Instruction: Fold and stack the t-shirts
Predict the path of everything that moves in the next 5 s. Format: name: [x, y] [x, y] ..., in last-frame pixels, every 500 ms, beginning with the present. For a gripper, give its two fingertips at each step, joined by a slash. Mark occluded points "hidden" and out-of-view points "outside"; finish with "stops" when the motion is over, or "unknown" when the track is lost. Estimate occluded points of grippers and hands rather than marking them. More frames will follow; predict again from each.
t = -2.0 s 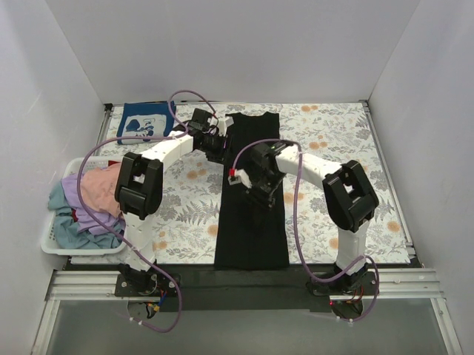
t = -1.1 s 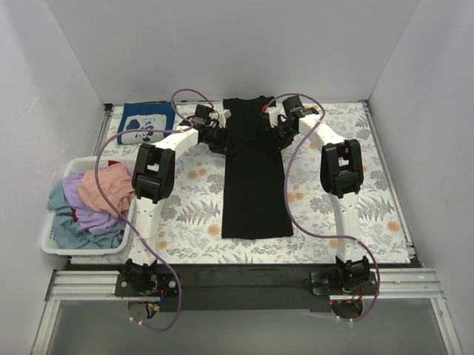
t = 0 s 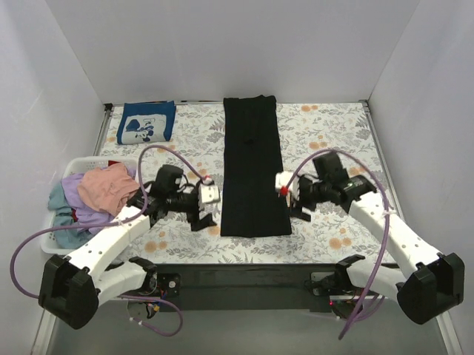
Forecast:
black t-shirt: [254, 167] [254, 167] [254, 167] [253, 167] [252, 173] [251, 162] [251, 154] [251, 149] stops
robot's left gripper: [215, 199]/[218, 223] [225, 227]/[224, 243] [227, 226]/[227, 239] [233, 229]/[233, 232] [234, 234]/[234, 236] [237, 189]/[237, 191] [235, 160]/[235, 162] [235, 150]/[235, 151] [233, 149]/[233, 151] [223, 139]/[229, 148] [238, 160]/[245, 162]
robot's right gripper: [287, 215]/[288, 192] [289, 245]/[285, 230] [286, 239]/[283, 227] [277, 230]/[277, 230] [275, 234]/[275, 234] [272, 197]/[272, 197] [268, 162]/[268, 162] [268, 154]/[268, 154] [266, 151]/[266, 151] [271, 150]/[274, 140] [259, 164]/[264, 157]

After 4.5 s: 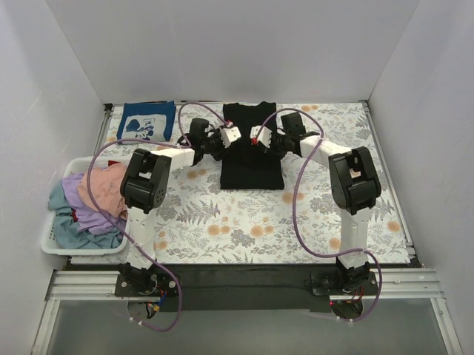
robot's left gripper: [227, 141]/[231, 151] [233, 148]/[241, 152] [238, 188]/[244, 183] [221, 196]/[226, 188] [225, 176]/[228, 185] [233, 155]/[236, 161] [227, 144]/[231, 149] [220, 143]/[226, 151] [221, 175]/[223, 186] [226, 185]/[227, 196] [225, 183]/[225, 194]
robot's right gripper: [269, 153]/[271, 144] [261, 154]/[267, 146] [261, 190]/[266, 190] [276, 189]/[280, 192] [269, 179]/[271, 174] [267, 159]/[269, 156] [270, 146]/[272, 144] [275, 150]/[280, 143] [275, 183]/[276, 173] [276, 195]/[277, 185] [274, 187]/[275, 176]

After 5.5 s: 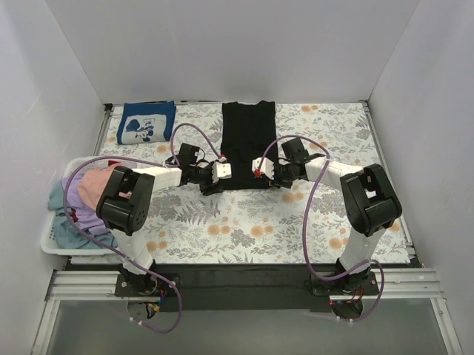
black t-shirt: [250, 147] [247, 144] [244, 154] [244, 203] [243, 199] [241, 193] [240, 193] [236, 190] [237, 186] [240, 184] [242, 181]
robot's left gripper: [222, 180]/[223, 191] [222, 178]/[222, 180] [219, 173]/[219, 175] [213, 190]/[213, 192] [213, 170]/[213, 172] [216, 170]/[216, 171] [214, 166]/[214, 167] [210, 167]/[210, 168] [212, 159]/[213, 160] [216, 155]/[217, 157] [217, 153]/[218, 155]
robot's right gripper: [273, 185]/[273, 184] [274, 175]/[274, 175] [278, 177]/[278, 177] [277, 196]/[277, 196] [272, 174]/[272, 174] [268, 171]/[268, 171] [266, 168]/[266, 168] [261, 170]/[261, 170] [265, 164]/[265, 164] [270, 165]/[270, 165] [269, 160]/[269, 160]

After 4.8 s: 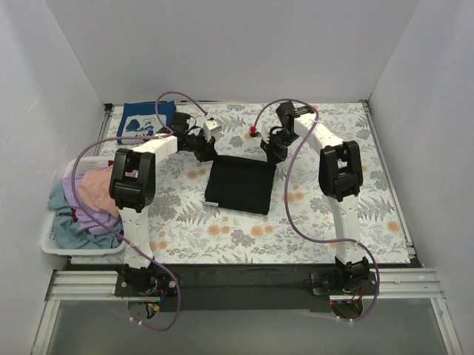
black t-shirt: [241, 184] [243, 177] [244, 175] [244, 175] [244, 175] [245, 173] [250, 169] [252, 167] stops
robot's left gripper: [218, 157]/[219, 158] [211, 145]/[217, 149] [229, 174]/[234, 173] [222, 196]/[226, 187] [229, 152]/[233, 149] [229, 148]/[234, 143] [199, 126]/[212, 123] [170, 142]/[186, 134] [169, 146]/[185, 137] [187, 165]/[201, 154] [217, 169]/[226, 153]
robot's right gripper: [269, 166]/[269, 166] [272, 157]/[278, 144] [251, 170]/[260, 166] [255, 187]/[263, 195] [259, 146]/[266, 148] [260, 144]/[268, 149] [259, 137]/[273, 132] [221, 185]/[227, 173] [224, 189]/[226, 187] [228, 178]/[228, 178] [232, 173]/[232, 173]

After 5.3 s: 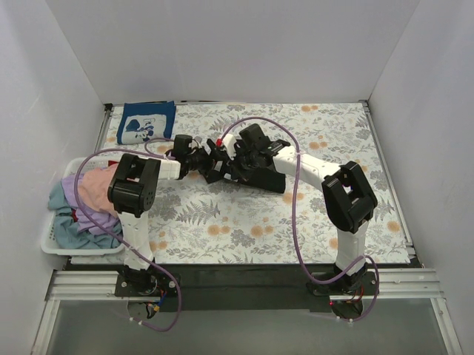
black t-shirt: [255, 169] [253, 170] [235, 154] [201, 130] [193, 124] [182, 111] [177, 107] [171, 105] [162, 105] [148, 110] [146, 115]
robot's left gripper: [226, 175]/[234, 159] [232, 162]/[234, 158] [219, 138]/[221, 138] [188, 116]/[190, 116] [183, 108]/[184, 108] [178, 94]/[179, 95] [170, 91]/[172, 92] [167, 90]/[169, 91] [151, 89]/[153, 90] [134, 95]/[136, 95] [137, 108]/[139, 108]
robot's right gripper: [232, 177]/[232, 177] [230, 179]/[230, 179] [243, 169]/[256, 156] [257, 169]/[271, 157] [257, 169]/[271, 156] [258, 170]/[272, 158] [257, 171]/[272, 160] [257, 172]/[271, 161] [256, 174]/[270, 163] [255, 176]/[269, 167] [256, 179]/[270, 170]

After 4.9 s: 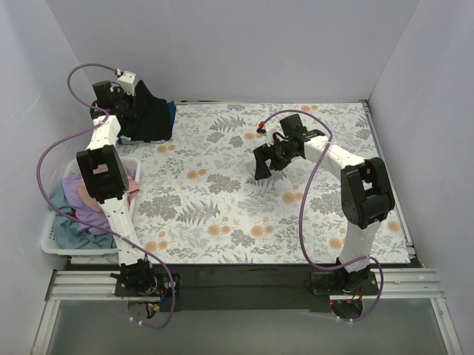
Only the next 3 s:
robot's left gripper: [136, 105]/[138, 105] [143, 102]/[144, 103] [141, 96]/[143, 97] [128, 97]/[138, 102] [102, 79]/[123, 84] [170, 119]/[189, 121] [173, 170]/[192, 168]
robot's right gripper: [255, 178]/[269, 169] [256, 179]/[270, 170] [256, 179]/[270, 170] [256, 180]/[270, 171] [260, 172]/[275, 163] [301, 165]/[321, 157] [303, 197]/[323, 189]

